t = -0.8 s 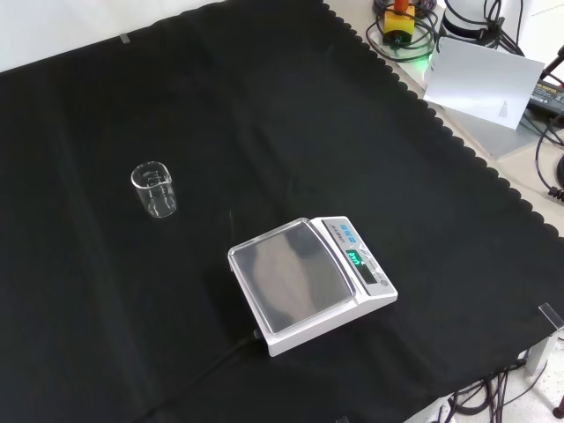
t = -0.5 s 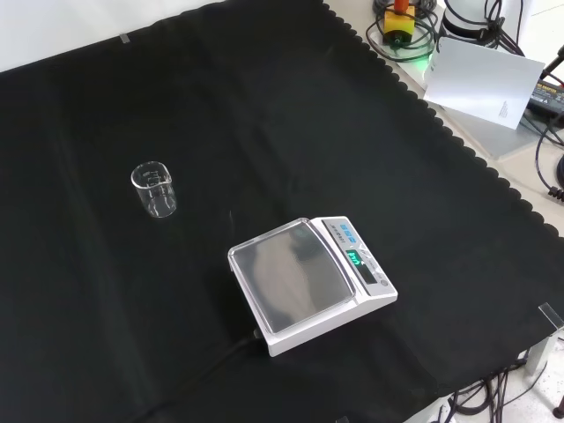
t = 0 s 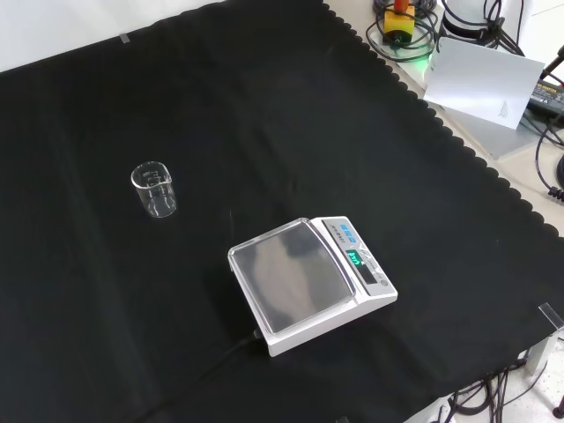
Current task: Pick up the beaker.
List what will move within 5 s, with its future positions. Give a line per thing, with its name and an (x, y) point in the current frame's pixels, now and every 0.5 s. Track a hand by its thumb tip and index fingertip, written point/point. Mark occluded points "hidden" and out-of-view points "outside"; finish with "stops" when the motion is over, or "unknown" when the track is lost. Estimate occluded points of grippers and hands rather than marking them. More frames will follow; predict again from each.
white five-fingered robot hand: outside outside (258, 49)/(161, 19) (226, 96)/(130, 74) (196, 142)/(104, 129) (184, 162)/(97, 151) (189, 173)/(104, 166) (191, 183)/(110, 179) (188, 187)/(116, 182) (184, 190)/(122, 186) (182, 193)/(127, 189)

